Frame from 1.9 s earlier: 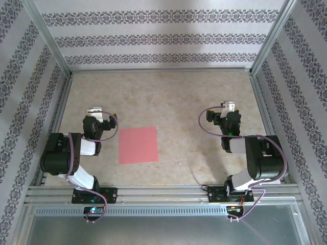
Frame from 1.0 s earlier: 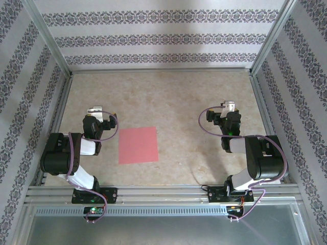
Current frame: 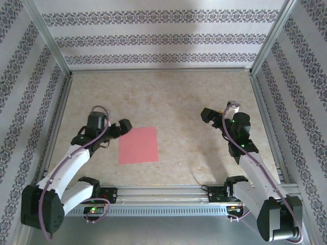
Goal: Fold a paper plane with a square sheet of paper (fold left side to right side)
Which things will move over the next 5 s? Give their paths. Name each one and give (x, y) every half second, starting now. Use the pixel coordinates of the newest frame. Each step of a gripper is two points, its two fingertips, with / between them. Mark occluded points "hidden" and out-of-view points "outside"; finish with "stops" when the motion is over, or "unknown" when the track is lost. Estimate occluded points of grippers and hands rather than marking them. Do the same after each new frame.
pink square paper sheet: (138, 145) (140, 144) (150, 136) (158, 130) (165, 125) (165, 125) (165, 125) (165, 125) (165, 125) (164, 125) (167, 125)
robot's left gripper: (116, 132)/(130, 125) (141, 144)/(156, 139) (155, 133)/(169, 129) (168, 124)/(182, 120) (164, 121)/(179, 117) (155, 132)/(163, 129) (152, 135)/(160, 133) (153, 135)/(160, 133) (154, 134)/(161, 132) (155, 134)/(161, 132) (152, 131)/(162, 129)
robot's right gripper: (204, 108)/(217, 112) (187, 109)/(202, 111) (194, 105)/(210, 109) (206, 108)/(222, 113) (196, 109)/(213, 112) (174, 108)/(190, 107) (167, 114)/(183, 112) (167, 117)/(182, 115) (163, 120)/(178, 117) (163, 123)/(172, 121) (169, 123)/(172, 123)

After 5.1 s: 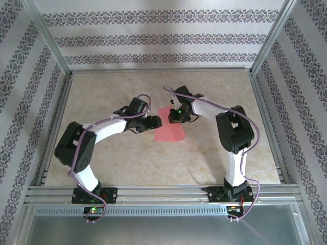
pink square paper sheet: (169, 125) (185, 105) (179, 100) (176, 107) (173, 114) (170, 123) (166, 131) (166, 131) (169, 130) (173, 130) (174, 131)
robot's left gripper: (150, 128)/(160, 125) (144, 109)/(150, 106) (159, 98)/(160, 98) (164, 99)/(165, 99) (161, 102)/(161, 102) (159, 122)/(159, 122) (155, 130)/(155, 130) (154, 130)/(156, 129) (158, 126)/(166, 125) (168, 123)/(176, 122) (169, 127)/(175, 126)
robot's right gripper: (171, 122)/(174, 122) (181, 102)/(183, 102) (177, 97)/(178, 97) (174, 99)/(174, 98) (181, 93)/(185, 93) (186, 105)/(193, 109) (179, 120)/(182, 122) (180, 125)/(181, 126) stops

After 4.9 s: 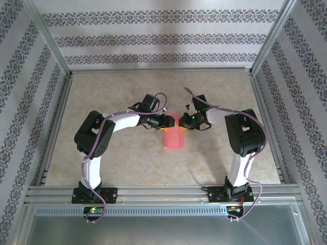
robot's left gripper: (169, 127)/(175, 126) (170, 127)/(174, 126) (170, 127)/(173, 126) (171, 126)/(172, 126) (170, 126)/(172, 126) (161, 124)/(169, 124) (162, 130)/(170, 129) stops
robot's right gripper: (179, 126)/(181, 127) (181, 119)/(184, 120) (180, 123)/(184, 126) (176, 125)/(180, 128) (178, 126)/(178, 127) (179, 128)/(179, 128) (180, 129)/(180, 129) (180, 129)/(180, 129) (180, 128)/(182, 129) (188, 121)/(192, 123) (190, 122)/(195, 124)

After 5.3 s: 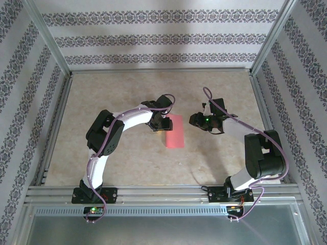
robot's left gripper: (162, 131)/(169, 130) (162, 131)/(170, 130) (162, 131)/(170, 130) (162, 131)/(170, 130) (162, 130)/(172, 130) (178, 122)/(180, 122) (174, 130)/(175, 130) (172, 132)/(172, 131) (165, 131)/(166, 131) (169, 127)/(169, 127) (173, 132)/(173, 132)
robot's right gripper: (190, 122)/(195, 124) (189, 122)/(194, 124) (182, 130)/(182, 130) (179, 133)/(179, 133) stops

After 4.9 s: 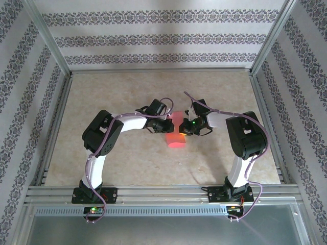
robot's left gripper: (173, 131)/(174, 131) (173, 132)/(173, 132) (173, 132)/(173, 132) (173, 132)/(173, 132) (172, 134)/(173, 134) (172, 143)/(173, 143) (170, 152)/(171, 152) (166, 141)/(167, 141) (174, 131)/(175, 131) (172, 134)/(172, 135) (172, 134)/(172, 134)
robot's right gripper: (180, 133)/(180, 133) (180, 132)/(180, 132) (177, 124)/(177, 124) (173, 123)/(173, 123) (174, 123)/(174, 123) (174, 125)/(174, 125) (174, 125)/(174, 125) (175, 124)/(175, 124) (173, 124)/(173, 124) (173, 124)/(173, 124) (181, 116)/(182, 116)

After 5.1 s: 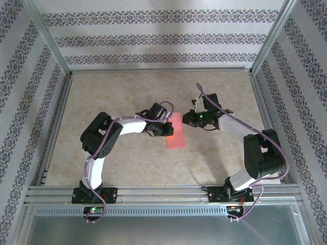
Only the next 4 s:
robot's left gripper: (172, 134)/(173, 134) (173, 134)/(173, 134) (174, 132)/(174, 132) (172, 131)/(173, 131) (171, 129)/(171, 129) (168, 122)/(168, 122) (161, 110)/(161, 110) (157, 108)/(158, 108) (168, 125)/(168, 125)
robot's right gripper: (181, 121)/(182, 121) (178, 139)/(179, 139) (179, 140)/(179, 140) (179, 140)/(179, 140) (179, 139)/(179, 139) (178, 139)/(178, 139) (178, 139)/(178, 139) (177, 137)/(177, 138) (181, 122)/(186, 124)

